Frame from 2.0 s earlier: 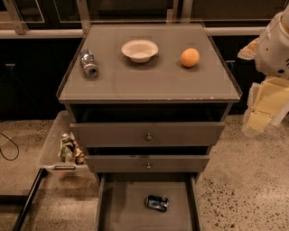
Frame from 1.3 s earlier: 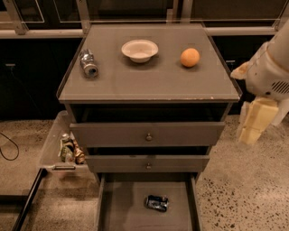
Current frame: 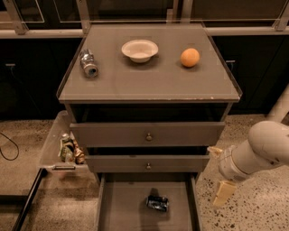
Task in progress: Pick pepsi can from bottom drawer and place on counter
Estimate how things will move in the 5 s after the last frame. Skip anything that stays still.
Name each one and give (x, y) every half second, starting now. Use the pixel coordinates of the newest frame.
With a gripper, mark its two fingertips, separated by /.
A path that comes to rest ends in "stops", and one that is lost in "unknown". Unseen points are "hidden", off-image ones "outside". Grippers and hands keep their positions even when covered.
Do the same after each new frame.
robot gripper: (208, 148)/(216, 206) (205, 152)/(212, 209) (199, 160)/(203, 215) (193, 168)/(194, 219) (188, 173)/(190, 222) (180, 177)/(180, 222) (172, 181)/(171, 221) (167, 184)/(165, 223) (163, 187)/(158, 224) (161, 190)/(157, 222) (157, 197)/(154, 214)

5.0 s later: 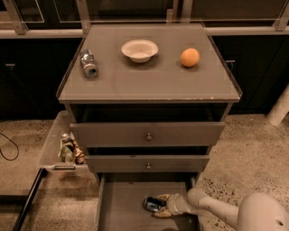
blue pepsi can: (155, 205) (156, 205) (157, 203) (157, 203) (157, 201) (164, 189) (174, 172) (175, 170) (176, 167) (178, 153) (181, 139)
robot gripper: (157, 197)/(154, 214) (157, 196)/(154, 213) (158, 194)/(154, 210) (158, 194)/(155, 211) (158, 191)/(156, 209) (164, 179)/(163, 198) (174, 162)/(173, 181) (175, 159)/(173, 178) (176, 157)/(174, 176) (178, 141)/(177, 164) (180, 126)/(180, 152)

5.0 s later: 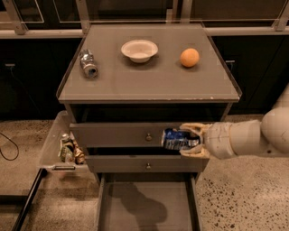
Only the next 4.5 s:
blue pepsi can: (181, 139) (178, 122) (175, 104) (171, 88) (164, 73) (169, 67) (174, 65) (171, 68) stops
robot gripper: (180, 126)/(180, 152) (177, 108)/(177, 134) (174, 90)/(175, 116) (170, 73)/(171, 99) (163, 58)/(165, 82) (169, 53)/(169, 74) (175, 53)/(172, 70) (173, 55)/(169, 73) stops

